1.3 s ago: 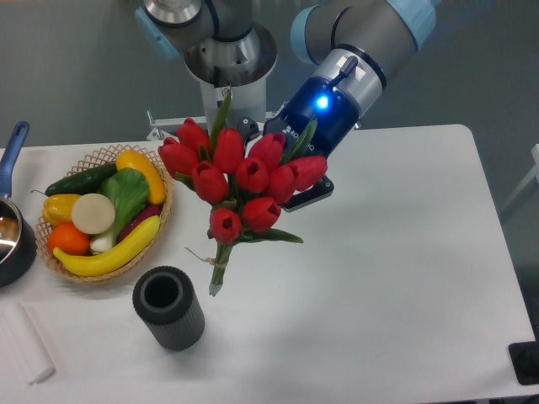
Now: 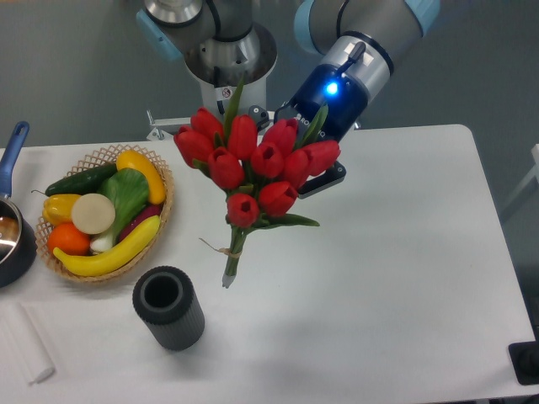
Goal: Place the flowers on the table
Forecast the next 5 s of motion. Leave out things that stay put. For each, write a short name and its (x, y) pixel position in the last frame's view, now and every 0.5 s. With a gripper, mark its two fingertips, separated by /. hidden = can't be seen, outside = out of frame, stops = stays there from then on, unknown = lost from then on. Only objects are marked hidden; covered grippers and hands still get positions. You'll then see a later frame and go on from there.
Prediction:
red tulip bouquet: (252, 173) (284, 170) (316, 173) (342, 187) (345, 219) (322, 245) (310, 266) (297, 286) (291, 300) stops
gripper: (257, 214)/(237, 198) (286, 205)/(264, 190) (320, 206)/(297, 193) (356, 219)/(333, 210) (371, 234)/(350, 228) (344, 255)/(327, 248) (325, 274)/(311, 266) (309, 288)/(298, 278) (309, 299)/(290, 282) (326, 301)/(291, 273) (357, 274)/(317, 249)

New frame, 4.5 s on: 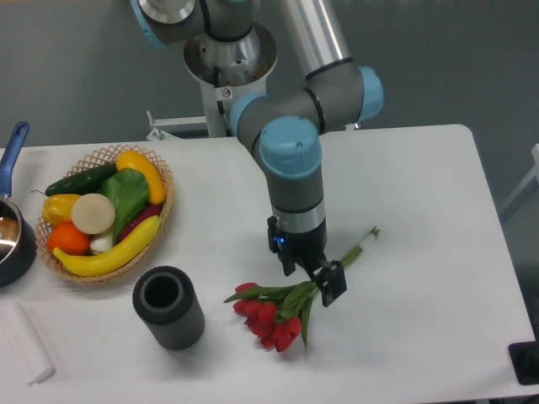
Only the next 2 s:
gripper: (326, 301)/(291, 273) (357, 274)/(317, 249) (375, 223)/(340, 193) (377, 215)/(343, 186) (376, 217)/(341, 188)

